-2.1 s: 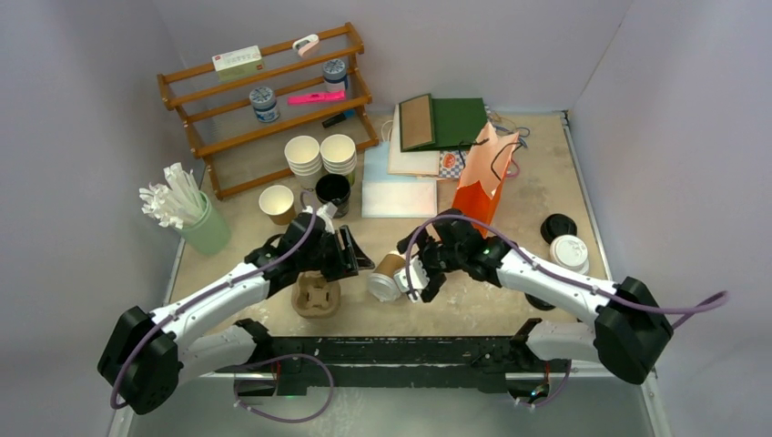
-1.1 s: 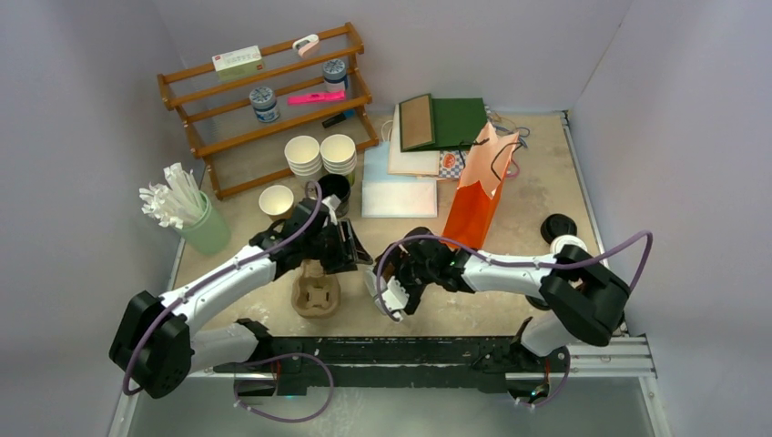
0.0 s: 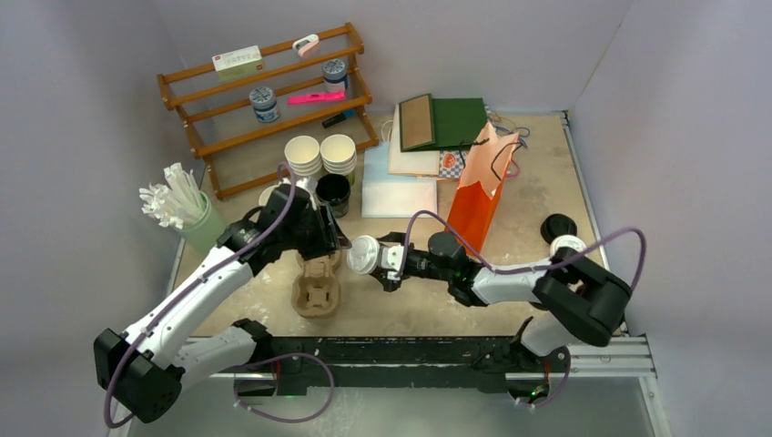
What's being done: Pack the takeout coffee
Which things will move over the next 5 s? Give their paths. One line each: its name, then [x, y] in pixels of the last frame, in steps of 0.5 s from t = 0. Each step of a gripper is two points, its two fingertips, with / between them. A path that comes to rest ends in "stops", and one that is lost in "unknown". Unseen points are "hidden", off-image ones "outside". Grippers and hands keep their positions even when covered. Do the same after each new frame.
brown coffee cup with white lid: [368, 256] [372, 257] [378, 261] [386, 264] stops
left gripper: [338, 252]/[351, 246] [340, 236]/[353, 231] [357, 246]/[370, 242] [375, 257]/[388, 253] [379, 245]/[393, 243] [378, 239]/[393, 238] [372, 242]/[388, 240] [370, 249]/[386, 248] [370, 253]/[385, 252] stops
right gripper: [376, 275]/[378, 241] [372, 276]/[387, 246] [378, 281]/[393, 250] [383, 286]/[402, 250] [398, 278]/[418, 242] [407, 271]/[406, 245] [418, 263]/[397, 251] [416, 268]/[398, 257] [407, 271]/[393, 258] stops

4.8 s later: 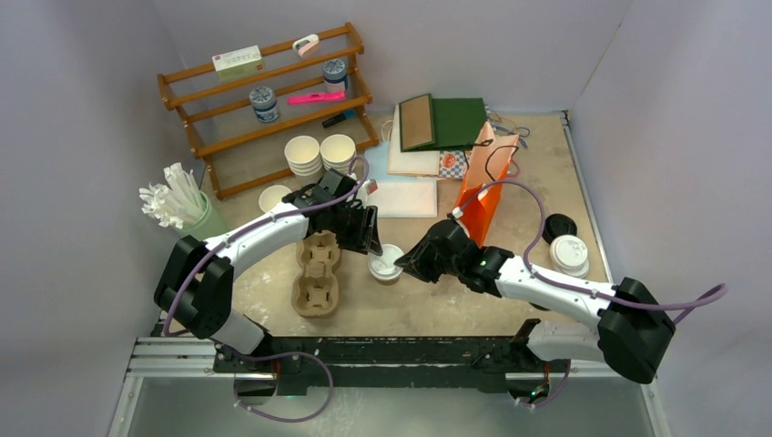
left gripper: [368, 255]/[382, 255] [367, 255]/[382, 255] [366, 254]/[381, 255] [366, 254]/[381, 255] [365, 254]/[379, 255] [363, 254]/[378, 255] [362, 252]/[376, 253] [359, 251]/[372, 251] stops
right gripper: [402, 270]/[394, 263] [405, 275]/[390, 261] [403, 274]/[390, 262] [401, 273]/[390, 264] [403, 276]/[389, 265] [413, 284]/[388, 265] [414, 275]/[397, 264] [411, 268]/[404, 263] stops

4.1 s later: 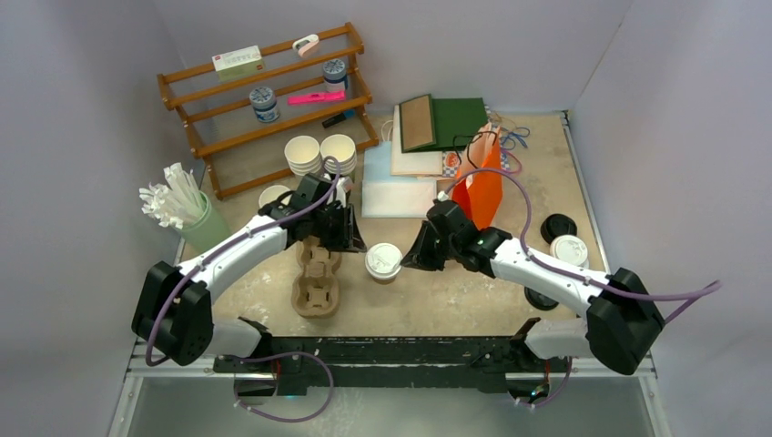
orange paper bag: [480, 181] [479, 181] [477, 181] [476, 181] [475, 181] [457, 200] [450, 208] stops
left gripper: [355, 252]/[367, 250] [357, 251]/[369, 248] [360, 249]/[371, 247] [363, 247]/[373, 245] [366, 246]/[376, 243] [364, 238]/[375, 237] [361, 252]/[370, 249] [365, 259]/[372, 255] stops
right gripper: [407, 268]/[401, 263] [408, 268]/[402, 264] [410, 269]/[404, 265] [412, 269]/[406, 266] [414, 269]/[407, 267] [417, 257]/[409, 254] [416, 246]/[408, 245] stops

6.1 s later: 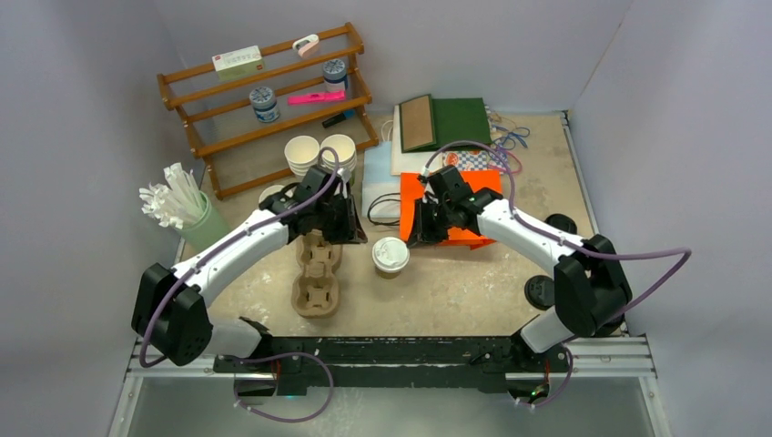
brown coffee cup with white lid: [390, 257] [387, 259] [385, 259] [385, 259] [386, 257] [387, 257] [362, 249] [350, 238] [335, 230] [330, 227] [328, 226]
left gripper: [359, 244]/[368, 241] [365, 239]/[393, 241] [378, 244]/[407, 254] [380, 247]/[410, 260] [378, 251]/[408, 264] [376, 250]/[407, 262] [344, 240]/[380, 247] [331, 229]/[367, 235] [316, 223]/[352, 226] [316, 212]/[350, 214] [320, 203]/[350, 207]
right gripper: [415, 245]/[408, 244] [441, 234]/[416, 231] [466, 227]/[442, 222] [471, 227]/[449, 222] [470, 231]/[447, 226] [468, 232]/[445, 227] [462, 232]/[437, 226] [445, 220]/[424, 219] [398, 219]/[384, 218] [382, 226]/[372, 221] [381, 224]/[374, 219]

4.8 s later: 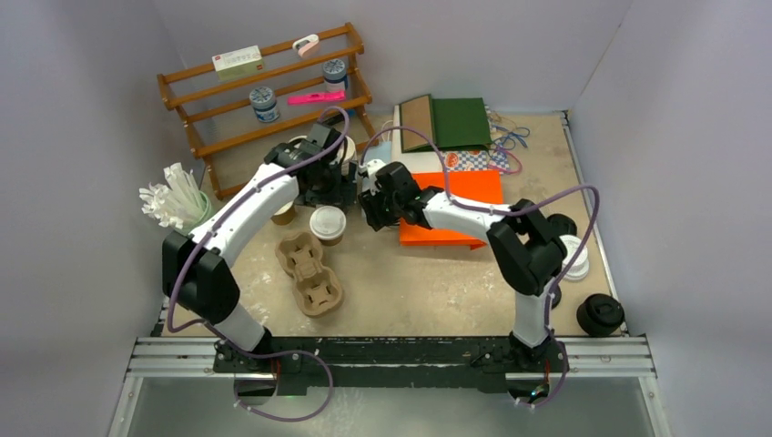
orange paper bag: [450, 209] [452, 214] [426, 254] [442, 258] [440, 258] [451, 262] [418, 201] [414, 216] [413, 224] stops
left gripper: [317, 205]/[350, 208] [323, 200]/[350, 205] [351, 197]/[383, 191] [351, 201]/[384, 194] [365, 223]/[399, 211] [395, 244]/[409, 238] [378, 170]/[385, 165] [404, 191]/[411, 186] [417, 202]/[424, 198] stops
right gripper: [376, 231]/[368, 223] [387, 217]/[381, 214] [405, 194]/[399, 189] [409, 204]/[404, 198] [409, 205]/[404, 199] [410, 206]/[405, 200] [469, 214]/[464, 207] [471, 235]/[459, 222] [461, 235]/[448, 220] [444, 217]/[433, 206] [433, 209]/[424, 200]

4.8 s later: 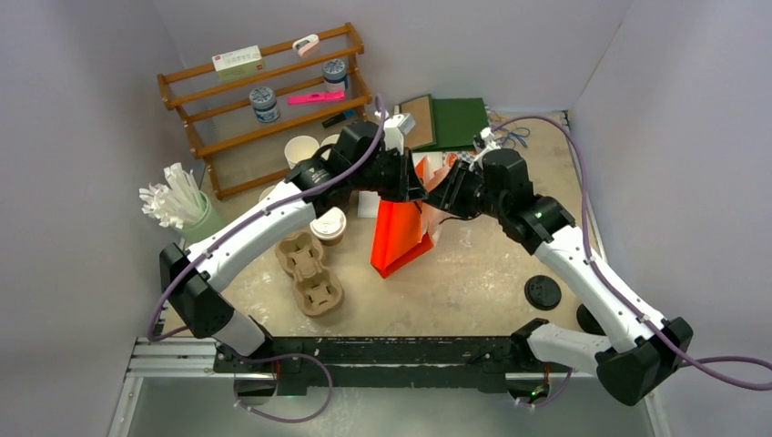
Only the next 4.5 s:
orange paper bag: [409, 220] [407, 221] [405, 221] [405, 222] [407, 223] [410, 225] [413, 225] [422, 229] [423, 232] [416, 233]
left gripper: [420, 202]/[427, 197] [421, 202]/[429, 198] [421, 202]/[431, 198] [421, 202]/[432, 198] [417, 197]/[426, 192] [409, 195]/[421, 190] [368, 188]/[392, 181] [370, 224]/[386, 220] [381, 236]/[390, 233] [382, 243]/[389, 241]
right gripper: [434, 209]/[425, 199] [431, 211]/[423, 202] [428, 212]/[421, 204] [426, 213]/[420, 206] [426, 210]/[420, 202] [426, 208]/[420, 201] [435, 210]/[429, 204] [438, 214]/[433, 209] stops

